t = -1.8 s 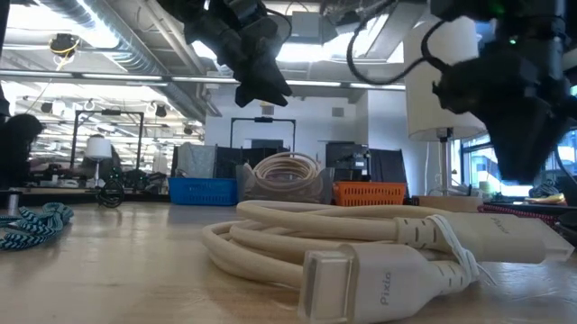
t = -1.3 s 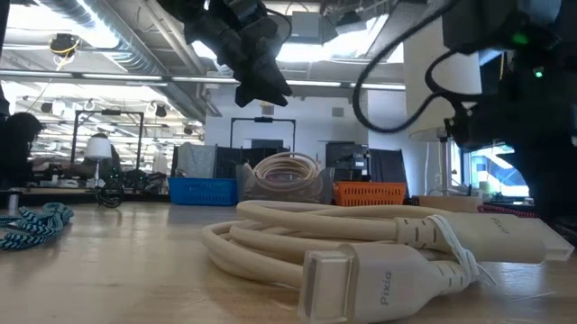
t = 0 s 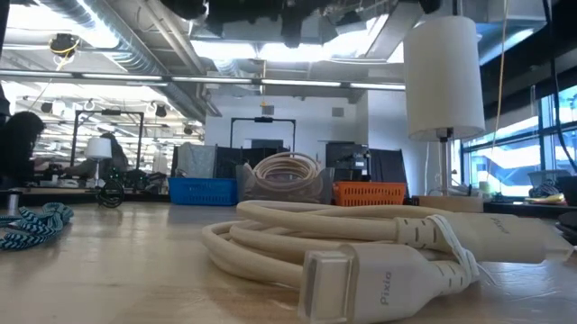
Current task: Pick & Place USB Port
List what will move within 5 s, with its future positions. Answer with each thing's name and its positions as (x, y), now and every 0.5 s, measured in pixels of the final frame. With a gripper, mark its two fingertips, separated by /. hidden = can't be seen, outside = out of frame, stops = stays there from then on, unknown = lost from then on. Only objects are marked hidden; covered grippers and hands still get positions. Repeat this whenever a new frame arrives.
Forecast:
red braided cable: (365, 7) (354, 5) (345, 5) (318, 20) (239, 86) (198, 130) (197, 153) (197, 175) (194, 179) stops
robot's left gripper: outside outside outside outside (249, 81)/(249, 81) (209, 139)/(209, 139) (208, 171)/(208, 171) (211, 180)/(211, 180) (212, 179)/(207, 182) (175, 148)/(179, 145) (122, 153)/(126, 150)
robot's right gripper: outside outside outside (339, 0)/(347, 22) (404, 37)/(418, 53) (398, 33)/(412, 49) (398, 33)/(412, 49) (399, 34)/(412, 50) (399, 34)/(412, 50) (406, 39)/(419, 54) (406, 40)/(419, 54)

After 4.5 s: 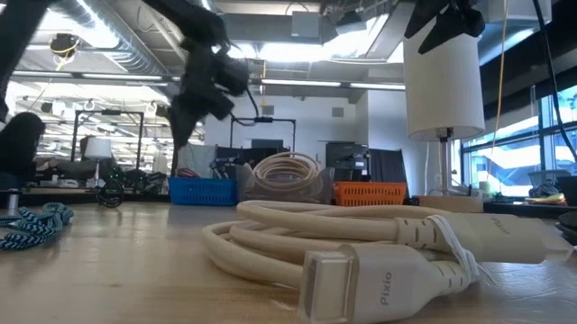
black coiled cable: (111, 193) (111, 193) (111, 193) (113, 190) (117, 185) (163, 127) (269, 16) (336, 9) (345, 9) (349, 9) (398, 19)
robot's left gripper: (175, 148)/(179, 145) (122, 153)/(126, 150) (115, 165)/(107, 162) (115, 174)/(105, 170) (108, 188)/(105, 187) (140, 152)/(140, 152) outside outside outside outside (324, 4)/outside
robot's right gripper: (406, 39)/(419, 54) (406, 40)/(419, 54) (406, 40)/(419, 54) (406, 40)/(419, 54) (406, 40)/(419, 54) (404, 38)/(417, 53) outside/(372, 6) outside outside outside (376, 8)/(377, 9)

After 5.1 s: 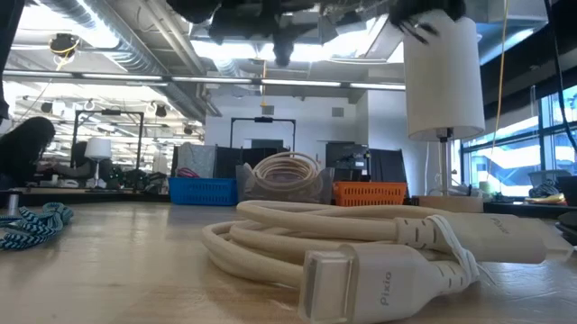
black coiled cable: (410, 22) (386, 81) (362, 140) (365, 166) (366, 181) hidden hidden hidden hidden hidden hidden
beige coiled cable: (379, 255) (379, 255) (379, 255) (379, 255) (379, 255) (379, 255) (379, 255) (379, 255) (379, 255) (380, 255) (386, 227)
robot's left gripper: (318, 21)/(314, 4) (301, 38)/(300, 24) (281, 10)/outside (277, 5)/outside (275, 10)/outside (271, 17)/(270, 4) (253, 50)/(253, 39) (254, 50)/(255, 39) (258, 47)/(260, 36) (253, 51)/(254, 39) (242, 55)/(243, 43)
robot's right gripper: (390, 26)/(391, 27) (366, 110)/(367, 111) (356, 146)/(356, 145) (358, 175)/(358, 175) (358, 185)/(359, 185) (353, 141)/(358, 145) (356, 36)/(358, 52) outside/(390, 20) (392, 136)/(402, 143) (367, 221)/(382, 218) (376, 226)/(377, 225)

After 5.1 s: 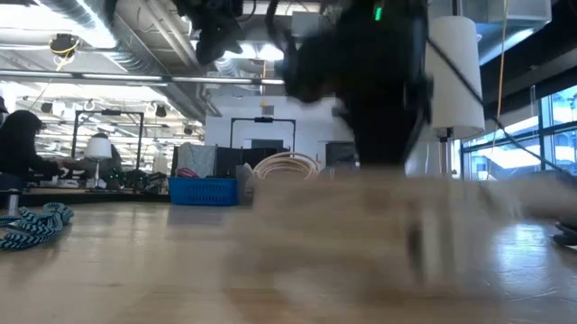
beige coiled cable: (388, 221) (334, 77) (317, 106) (300, 135) (287, 160) (288, 167) stops
robot's left gripper: (241, 53)/(242, 41) (236, 39)/(238, 26) (240, 32)/(241, 21) (247, 28)/(249, 17) (248, 30)/(251, 20) (248, 30)/(251, 20) (248, 30)/(250, 21) (220, 49)/(221, 39) (175, 85)/(160, 79) (144, 116)/(119, 111) (96, 162)/(64, 154)
robot's right gripper: (380, 200)/(381, 200) (347, 93)/(348, 93) (309, 104)/(310, 104) (305, 125)/(305, 125) (294, 158)/(294, 158) (296, 167)/(298, 165) (294, 131)/(302, 130) (329, 77)/(337, 80) (358, 10)/(366, 15) outside outside

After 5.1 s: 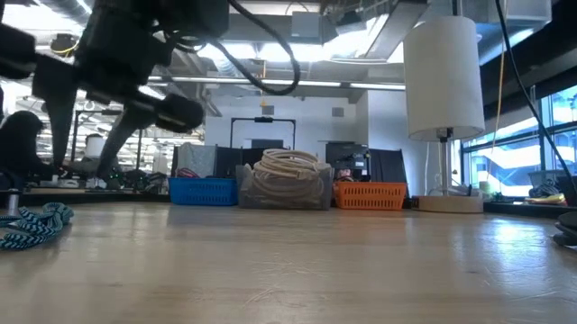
teal braided cable: (32, 226) (29, 226) (83, 174) (204, 88) (199, 118) (195, 149) (191, 174) stops
robot's left gripper: (91, 173)/(57, 166) (54, 221)/(10, 217) (65, 186)/(63, 185) (192, 96)/(192, 96) (199, 119)/(199, 119) (195, 162)/(195, 162) (192, 184)/(192, 184) (193, 172)/(188, 174) (207, 73)/(208, 65) (219, 31)/(218, 20) (227, 27)/(227, 19)
robot's right gripper: outside outside outside outside outside outside outside outside outside (448, 78)/(451, 84) outside

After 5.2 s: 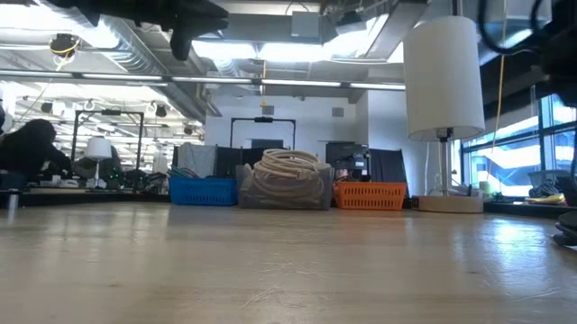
beige coiled cable: hidden hidden hidden (566, 140) (433, 102) (334, 114) (311, 136) (288, 158) (286, 157) (283, 158) (281, 161)
robot's right gripper: outside outside outside outside (394, 90)/(395, 91) (311, 91)/(312, 92) (279, 117)/(280, 117) (268, 165)/(269, 166) (265, 165)/(269, 166) (265, 141)/(275, 144) (315, 123)/(323, 123)

